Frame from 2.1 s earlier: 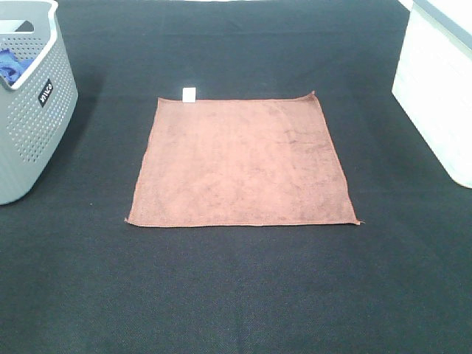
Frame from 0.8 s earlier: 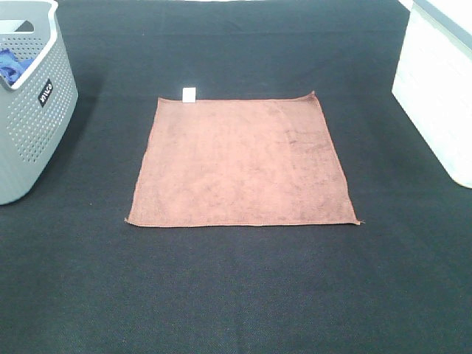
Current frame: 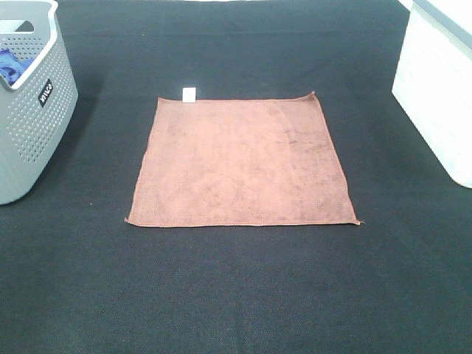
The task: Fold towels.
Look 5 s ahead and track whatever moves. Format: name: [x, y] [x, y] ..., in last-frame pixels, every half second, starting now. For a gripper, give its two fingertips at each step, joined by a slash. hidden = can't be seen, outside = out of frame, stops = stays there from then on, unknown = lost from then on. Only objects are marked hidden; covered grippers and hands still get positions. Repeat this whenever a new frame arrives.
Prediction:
left gripper: outside outside outside outside outside outside [120, 90]/[87, 99] [147, 108]/[117, 117] [153, 139]/[120, 151] [159, 171]/[124, 184] [169, 184]/[132, 197]
right gripper: outside outside outside outside outside outside [372, 37]/[416, 49] [344, 65]/[378, 76] [330, 116]/[365, 127] [317, 167]/[351, 178] [316, 186]/[352, 197]

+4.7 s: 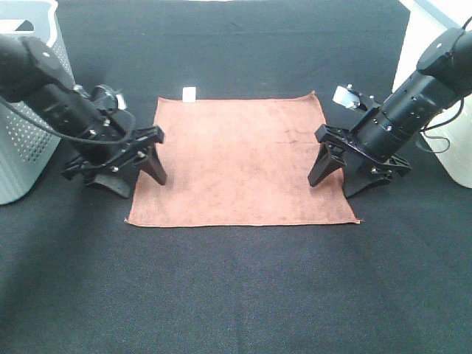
orange-brown towel: [240, 164] [240, 164] [240, 164] [237, 169] [233, 175] [232, 163] [232, 152] [231, 141] stops
left gripper: [164, 183]/[128, 196] [173, 185]/[136, 198] [184, 187]/[156, 197] [163, 199]/[143, 205] [141, 210]/[131, 212] [149, 182]/[140, 184] [158, 153]/[149, 155] [166, 126]/[154, 129] [162, 118]/[115, 133] [167, 136]/[126, 146] [167, 139]/[142, 143]
right gripper: [310, 184]/[346, 196] [319, 188]/[355, 198] [296, 189]/[325, 196] [308, 198]/[327, 202] [319, 206]/[330, 207] [312, 180]/[323, 181] [305, 154]/[316, 155] [298, 128]/[311, 130] [291, 113]/[335, 122] [296, 120]/[341, 130] [296, 118]/[341, 127]

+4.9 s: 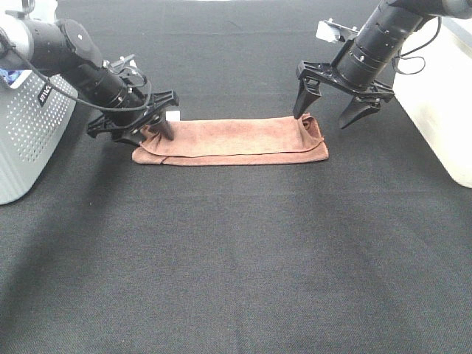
orange-brown towel: [231, 142] [222, 142] [192, 134] [228, 137] [236, 139] [242, 140] stops
left gripper: [172, 139]/[142, 145] [152, 139]/[142, 140] [121, 103]/[115, 103] [226, 99]/[218, 100] [246, 86]/[226, 99] [260, 72]/[227, 97] [241, 70]/[207, 91] [220, 68]/[184, 85] [202, 66]/[165, 79] outside outside
right gripper: [296, 118]/[341, 128] [296, 117]/[341, 127] [296, 117]/[341, 127] [296, 118]/[341, 128] [290, 113]/[336, 126] [284, 108]/[331, 123] [282, 99]/[325, 118] [281, 90]/[320, 112] [288, 76]/[325, 99] [350, 25]/[402, 42] outside

